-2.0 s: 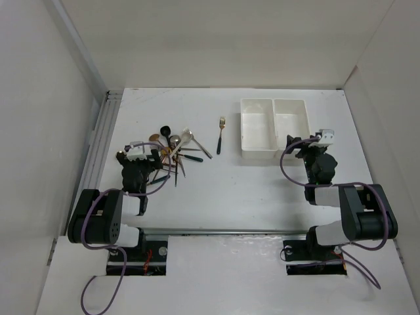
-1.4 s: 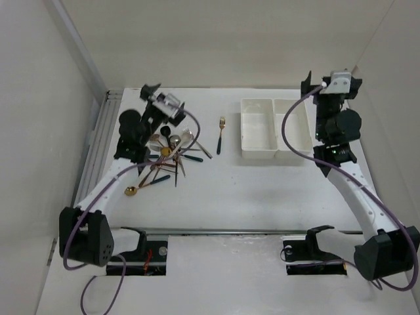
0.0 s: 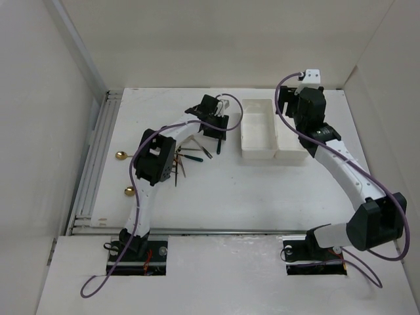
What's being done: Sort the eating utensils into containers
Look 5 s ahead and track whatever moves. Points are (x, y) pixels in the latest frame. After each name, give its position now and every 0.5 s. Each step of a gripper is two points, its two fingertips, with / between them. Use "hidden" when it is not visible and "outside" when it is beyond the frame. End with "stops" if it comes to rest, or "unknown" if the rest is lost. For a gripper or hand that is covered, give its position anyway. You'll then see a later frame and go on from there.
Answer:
gold fork with green handle: (220, 135) (220, 136) (219, 135) (208, 106) (210, 106) (213, 105) (212, 107) (223, 106) (290, 100) (297, 122) (294, 134)
robot's left gripper: (217, 137)/(225, 139) (219, 141)/(221, 141) (216, 138)/(218, 139) (206, 111)/(208, 111) (208, 109)/(211, 109) (211, 112)/(214, 111) (209, 114)/(211, 114) (199, 114)/(218, 112) (150, 104)/(174, 102) (141, 127)/(163, 127) (169, 139)/(180, 144)
robot's right gripper: (282, 99)/(303, 99) (287, 98)/(310, 100) (283, 103)/(306, 103) (226, 121)/(245, 116) (207, 123)/(221, 123) (204, 126)/(215, 127) (206, 123)/(207, 124) (221, 121)/(222, 121) (290, 120)/(292, 120) (292, 136)/(296, 136) (290, 128)/(299, 129)

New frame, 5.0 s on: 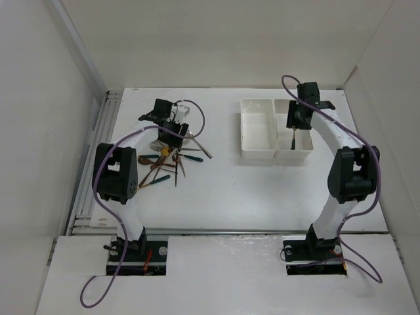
beige spoon: (180, 144) (182, 143) (184, 142) (192, 113) (195, 110) (207, 109) (253, 99) (253, 123) (256, 133) stops
large silver fork: (199, 143) (199, 143) (199, 143) (199, 143) (199, 143) (199, 143) (199, 143) (199, 143) (199, 143) (201, 141) (206, 135)
robot's left gripper: (170, 141)/(181, 145) (179, 148)/(182, 149) (183, 144)/(185, 145) (193, 115)/(195, 115) (196, 112)/(199, 112) (191, 115)/(204, 112) (169, 117)/(192, 114) (182, 136)/(201, 134) (187, 142)/(205, 142) (199, 142)/(204, 142) (206, 138)/(208, 138)
robot's right gripper: (290, 127)/(300, 128) (293, 123)/(303, 125) (288, 121)/(301, 122) (223, 125)/(242, 122) (187, 129)/(199, 128) (194, 126)/(194, 126) (252, 111)/(253, 111) (252, 130)/(267, 129) (256, 125)/(272, 125) (257, 126)/(273, 126) (259, 123)/(276, 123)

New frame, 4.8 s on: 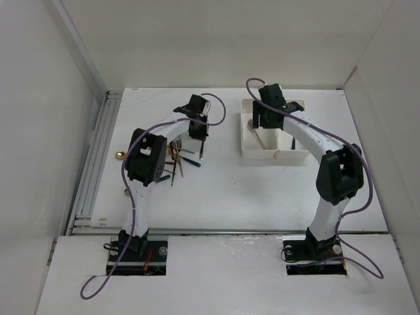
large silver fork: (203, 139) (211, 128) (208, 115) (207, 110) (209, 111) (265, 113) (295, 122) (288, 133) stops
robot's left gripper: (203, 140)/(205, 140) (211, 128)/(212, 128) (209, 102)/(211, 102) (208, 110)/(210, 110) (209, 111)/(211, 111) (180, 112)/(203, 111) (163, 127)/(183, 127) (166, 136)/(177, 136) (165, 137)/(176, 137) (161, 136)/(172, 135) (162, 140)/(169, 139)
robot's right gripper: (258, 125)/(275, 125) (242, 122)/(262, 119) (207, 134)/(221, 132) (201, 130)/(214, 128) (201, 128)/(201, 128) (270, 109)/(270, 109) (297, 137)/(297, 137) (289, 134)/(302, 135) (291, 126)/(304, 127) (288, 127)/(300, 127) (287, 128)/(300, 128)

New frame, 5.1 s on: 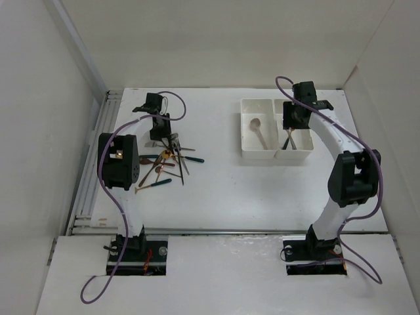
black spoon: (171, 140) (174, 139) (174, 139) (174, 139) (176, 138) (176, 135) (176, 128) (178, 106) (179, 101) (184, 106) (203, 107)
robot's left gripper: (163, 140)/(170, 139) (166, 141)/(173, 141) (172, 134)/(179, 134) (170, 137)/(177, 137) (174, 140)/(177, 140) (175, 138)/(177, 138) (175, 129)/(177, 129) (178, 110)/(180, 110) (180, 106)/(182, 106) (183, 111)/(185, 110) (168, 109)/(191, 108)
robot's right gripper: (287, 128)/(300, 127) (288, 128)/(300, 128) (287, 128)/(300, 127) (287, 129)/(300, 128) (287, 129)/(300, 128) (283, 130)/(296, 129) (282, 130)/(294, 128) (215, 125)/(231, 120) (179, 125)/(191, 123) (176, 124)/(182, 124) (199, 121)/(199, 121)

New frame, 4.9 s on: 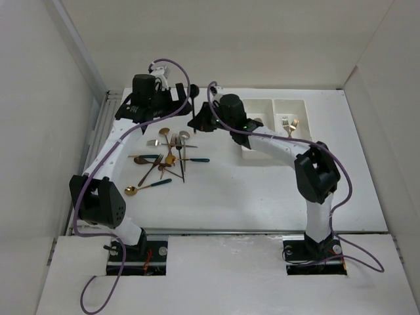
black spoon: (194, 106) (250, 112) (266, 130) stops
long copper spoon: (169, 145) (169, 145) (169, 145) (169, 145) (169, 145) (169, 144) (168, 137) (168, 125) (173, 113) (178, 119) (189, 123)
gold spoon with green handle: (187, 159) (187, 159) (187, 159) (187, 159) (186, 160) (184, 160) (185, 164) (189, 174) (192, 179) stops
brown wooden spoon: (152, 163) (152, 163) (152, 163) (152, 163) (145, 165) (140, 167) stops
robot's left gripper: (170, 110)/(192, 107) (148, 103)/(171, 102) (160, 137)/(175, 136) (163, 138)/(173, 137) (168, 136)/(170, 136) (170, 138)/(171, 138) (169, 130)/(170, 130) (164, 114)/(165, 114) (172, 102)/(174, 101) (177, 113)/(179, 112) (174, 112)/(183, 109)
robot's right gripper: (189, 123)/(189, 123) (258, 118)/(258, 118) (260, 133)/(266, 134) (262, 127)/(269, 128) (264, 126)/(270, 127) (265, 124)/(272, 124) (266, 122)/(273, 122) (252, 122)/(259, 121) (180, 128)/(192, 123) (170, 124)/(176, 123) (172, 125)/(172, 125)

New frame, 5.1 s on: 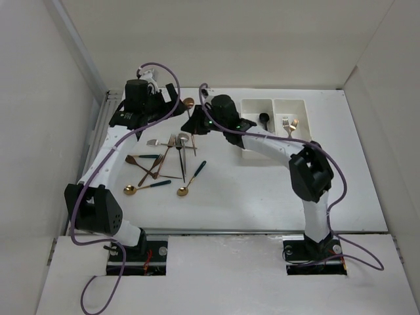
long copper spoon: (192, 124) (251, 121) (259, 127) (255, 129) stops
gold spoon with green handle: (192, 179) (192, 179) (192, 179) (192, 179) (192, 179) (192, 179) (189, 178) (189, 180) (188, 187) (203, 170) (236, 120)
robot's left gripper: (165, 113)/(186, 107) (134, 108)/(158, 102) (116, 112)/(141, 104) (102, 109)/(128, 101) (91, 120)/(119, 112) (87, 122)/(114, 113) (86, 124)/(113, 114) (85, 125)/(112, 115) (85, 125)/(112, 115) (86, 126)/(112, 116) (113, 122)/(134, 117)
robot's right gripper: (183, 127)/(183, 127) (250, 123)/(250, 123) (261, 123)/(261, 123) (253, 119)/(269, 118) (205, 147)/(214, 128) (199, 173)/(199, 153) (198, 175)/(197, 168) (201, 184)/(200, 182) (196, 189)/(196, 188) (207, 197)/(207, 197) (227, 114)/(227, 114)

